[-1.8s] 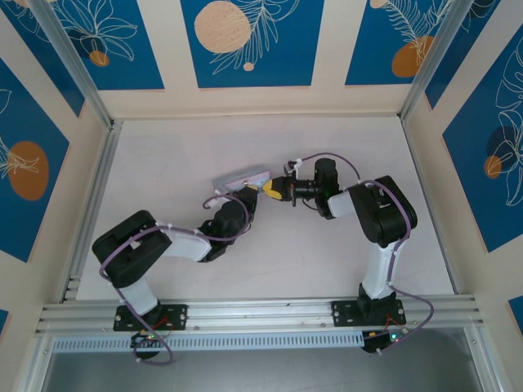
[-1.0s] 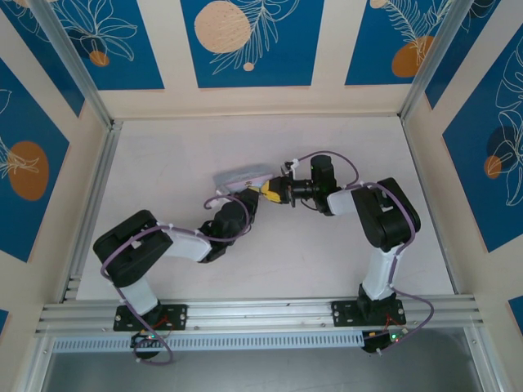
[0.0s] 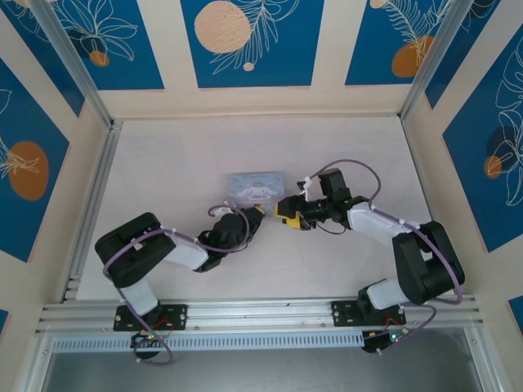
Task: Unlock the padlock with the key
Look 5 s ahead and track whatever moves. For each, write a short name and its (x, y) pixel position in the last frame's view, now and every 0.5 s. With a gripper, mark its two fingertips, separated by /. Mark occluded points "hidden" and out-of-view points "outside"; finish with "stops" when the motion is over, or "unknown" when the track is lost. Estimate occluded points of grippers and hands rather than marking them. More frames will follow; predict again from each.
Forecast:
robot's left gripper: (261, 213)/(262, 212) (261, 214)/(261, 212) (266, 213)/(266, 212) (266, 214)/(267, 213) (266, 213)/(266, 212) (266, 214)/(267, 213) (262, 221)/(264, 220) (250, 230)/(260, 223) (236, 223)/(255, 211) (222, 191)/(242, 177) (221, 196)/(241, 181)
robot's right gripper: (274, 213)/(283, 221) (277, 221)/(287, 217) (274, 223)/(283, 217) (269, 224)/(277, 217) (271, 219)/(274, 217) (266, 224)/(275, 217) (271, 231)/(283, 228) (267, 222)/(279, 224) (266, 190)/(276, 194) (263, 205)/(273, 206) (257, 214)/(266, 214)

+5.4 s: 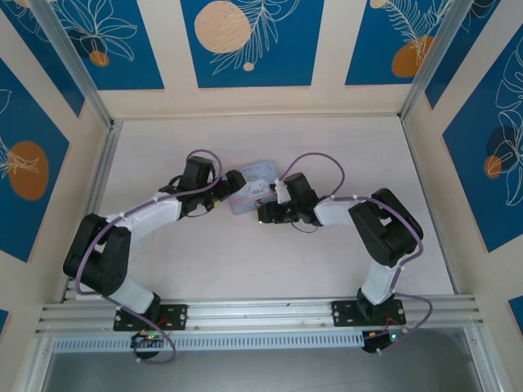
small metal key: (265, 222) (263, 222) (262, 223) (260, 222) (258, 220) (254, 218) (249, 214) stops
robot's left gripper: (222, 197)/(242, 182) (222, 196)/(242, 181) (222, 194)/(241, 179) (212, 200)/(235, 187) (209, 204)/(232, 192) (213, 206)/(235, 194) stops
robot's right gripper: (258, 216)/(267, 215) (260, 215)/(264, 214) (263, 214)/(264, 213) (263, 212)/(264, 212) (263, 212)/(263, 212) (262, 212)/(262, 212) (266, 210)/(266, 210) (264, 210)/(268, 215) (256, 211)/(261, 216) (255, 207)/(258, 211) (257, 208)/(257, 209)

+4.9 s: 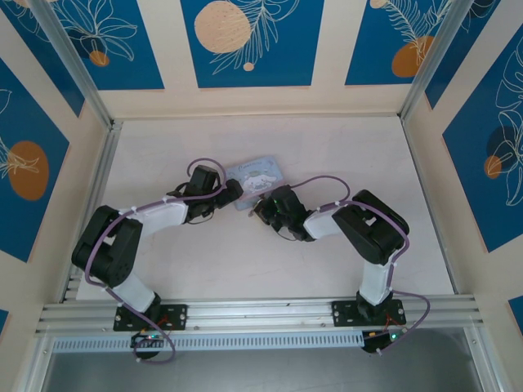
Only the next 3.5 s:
small blue padlock: (257, 206) (263, 201) (280, 196) (297, 208) (305, 217) stops
small metal key: (252, 213) (258, 207) (273, 201) (287, 211) (293, 217) stops
robot's left gripper: (216, 205)/(238, 192) (217, 205)/(238, 192) (218, 204)/(239, 190) (213, 208)/(236, 195) (199, 199)/(224, 188) (147, 185)/(180, 181) (128, 197)/(159, 191) (150, 195)/(178, 194)
robot's right gripper: (257, 209)/(257, 209) (258, 206)/(258, 207) (281, 188)/(281, 188) (298, 213)/(300, 216) (323, 201)/(332, 224) (351, 178)/(375, 195) (343, 188)/(371, 193) (334, 184)/(360, 185)

